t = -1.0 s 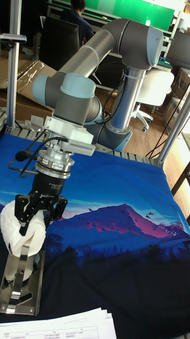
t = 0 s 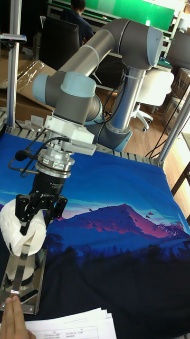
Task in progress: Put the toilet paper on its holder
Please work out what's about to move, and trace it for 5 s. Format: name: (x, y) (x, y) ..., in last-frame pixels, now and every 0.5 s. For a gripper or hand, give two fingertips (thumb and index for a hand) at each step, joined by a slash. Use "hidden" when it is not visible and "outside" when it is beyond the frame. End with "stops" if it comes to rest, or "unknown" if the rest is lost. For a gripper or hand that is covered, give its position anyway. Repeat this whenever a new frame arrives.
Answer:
white toilet paper roll: (23, 228) (22, 228) (21, 227) (20, 227) (20, 228) (20, 229) (19, 231) (19, 234) (18, 236) (18, 235) (19, 232)
metal toilet paper holder: (23, 278) (22, 275) (21, 272) (20, 267) (21, 260) (20, 252) (20, 247) (21, 247) stops
black two-finger gripper: (23, 235)/(45, 228) (22, 235)/(44, 228) (20, 235)/(42, 228) (19, 235)/(41, 229) (19, 236)/(41, 229) (19, 236)/(41, 230) (20, 236)/(43, 230) (20, 236)/(47, 230) (20, 235)/(51, 231) (30, 233)/(51, 230) (41, 230)/(49, 230)
human hand: (30, 332)/(15, 296) (31, 329)/(17, 294) (33, 326)/(20, 291) (35, 322)/(22, 287) (35, 315)/(22, 279) (34, 306)/(22, 269) outside outside outside outside outside

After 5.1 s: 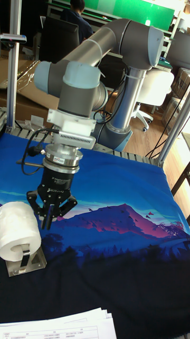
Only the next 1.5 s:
black two-finger gripper: (43, 229)/(48, 230) (48, 228)/(52, 229) (54, 227)/(58, 228) (58, 226)/(61, 227)

